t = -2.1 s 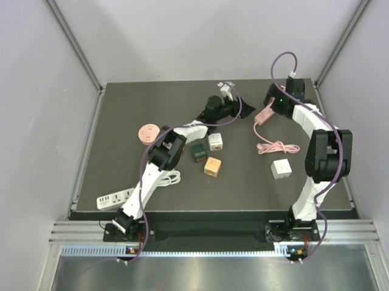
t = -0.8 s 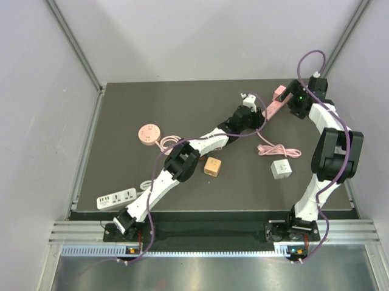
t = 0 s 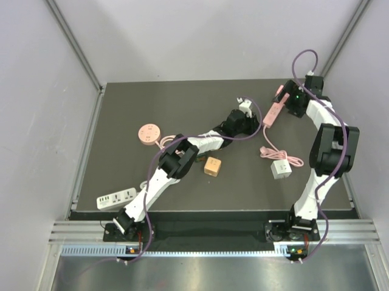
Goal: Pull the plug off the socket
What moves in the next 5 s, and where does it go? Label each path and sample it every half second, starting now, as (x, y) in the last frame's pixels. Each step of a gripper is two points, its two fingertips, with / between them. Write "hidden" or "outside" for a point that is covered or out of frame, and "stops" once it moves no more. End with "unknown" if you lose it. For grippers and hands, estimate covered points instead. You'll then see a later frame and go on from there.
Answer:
pink power strip: (275, 112) (274, 112) (274, 114) (271, 122) (268, 128) (263, 129) (262, 131) (262, 131) (261, 127) (262, 130) (264, 132)
pink cube plug: (282, 94) (281, 96) (280, 98) (277, 106) (274, 111) (268, 112) (266, 113) (266, 112) (265, 108) (266, 110) (267, 113)
large white cube adapter: (281, 169) (281, 169) (281, 170) (282, 176) (282, 180) (282, 181) (283, 182) (283, 183) (283, 183) (284, 185) (284, 187)
robot's left gripper: (259, 126)/(262, 127) (258, 129)/(263, 131) (255, 127)/(260, 128) (255, 125)/(263, 129) (259, 118)/(262, 119) (267, 125)/(267, 125) (265, 120)/(265, 120) (265, 120)/(265, 120) (267, 118)/(267, 118) (266, 121)/(266, 121) (265, 121)/(265, 121)
robot's right gripper: (274, 101)/(288, 111) (274, 91)/(290, 98) (276, 96)/(286, 100) (274, 101)/(284, 105) (267, 109)/(278, 112) (261, 109)/(271, 113) (262, 111)/(272, 115) (262, 110)/(272, 113) (260, 102)/(270, 105) (263, 111)/(273, 114) (262, 109)/(272, 112)

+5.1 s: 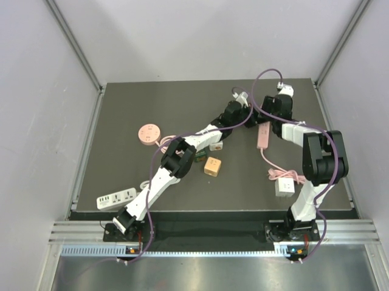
pink power strip: (264, 132) (260, 122) (267, 120) (269, 121) (263, 121) stops
pink cube plug: (267, 113) (263, 102) (270, 99) (271, 99) (265, 98) (267, 98) (267, 101) (270, 101) (269, 101) (274, 103) (272, 102)
robot's left gripper: (266, 121)/(266, 121) (261, 124)/(261, 124) (255, 120)/(263, 118) (255, 120)/(262, 120) (261, 120)/(266, 119) stops
robot's right gripper: (262, 109)/(273, 112) (273, 104)/(282, 109) (274, 98)/(284, 102) (271, 101)/(281, 104) (261, 100)/(271, 102) (262, 101)/(272, 103) (263, 102)/(274, 104) (267, 103)/(278, 106) (265, 103)/(274, 107) (270, 103)/(279, 108) (267, 103)/(278, 106)

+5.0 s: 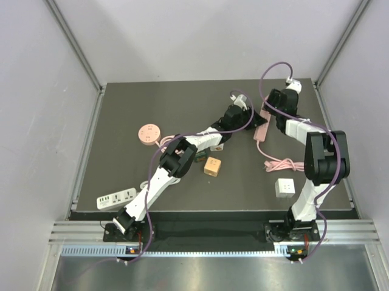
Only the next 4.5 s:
pink cube plug: (272, 102) (273, 102) (277, 103) (278, 104) (273, 111) (253, 134) (239, 148) (232, 152) (237, 150) (240, 149)
robot's left gripper: (261, 122)/(265, 121) (260, 121)/(263, 120) (260, 120)/(265, 120) (252, 117)/(263, 118) (236, 109)/(250, 112) (209, 148)/(222, 151) (199, 170)/(210, 172) (198, 171)/(209, 173) (199, 172)/(209, 174) (191, 177)/(203, 179)
robot's right gripper: (268, 103)/(278, 106) (266, 101)/(274, 106) (276, 104)/(285, 109) (276, 104)/(286, 109) (271, 105)/(279, 110) (250, 135)/(257, 138) (232, 152)/(240, 155) (229, 151)/(236, 154) (233, 148)/(249, 150) (247, 139)/(266, 140)

